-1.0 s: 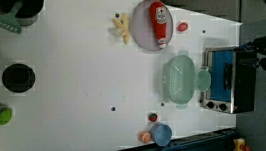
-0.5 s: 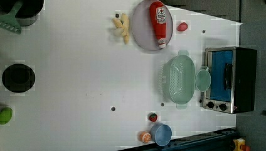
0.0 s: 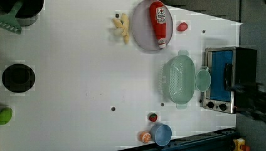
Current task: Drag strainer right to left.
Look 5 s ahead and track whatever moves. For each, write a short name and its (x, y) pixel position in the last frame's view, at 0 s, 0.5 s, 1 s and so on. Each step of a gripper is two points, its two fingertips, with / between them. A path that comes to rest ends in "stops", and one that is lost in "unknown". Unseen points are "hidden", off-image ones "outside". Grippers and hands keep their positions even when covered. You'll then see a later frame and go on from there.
green oval strainer: (179, 80) (179, 80) (178, 80) (175, 80) (173, 79) (164, 78) (153, 81) (143, 79) (130, 80) (116, 81) (106, 82)
black robot gripper: (228, 88)/(235, 111) (181, 90)/(188, 107) (171, 73)/(174, 90) (162, 75)/(164, 93) (165, 72)/(166, 89) (155, 70)/(157, 88) (139, 72)/(142, 91) (129, 70)/(132, 90) (115, 70)/(119, 91) (100, 71)/(103, 93) (90, 72)/(92, 93)

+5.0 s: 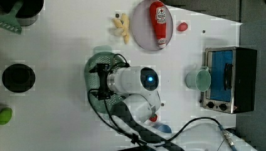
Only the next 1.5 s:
black robot gripper: (89, 72)/(91, 93) (83, 75)/(86, 96) (101, 72)/(108, 94) (124, 60)/(134, 83)

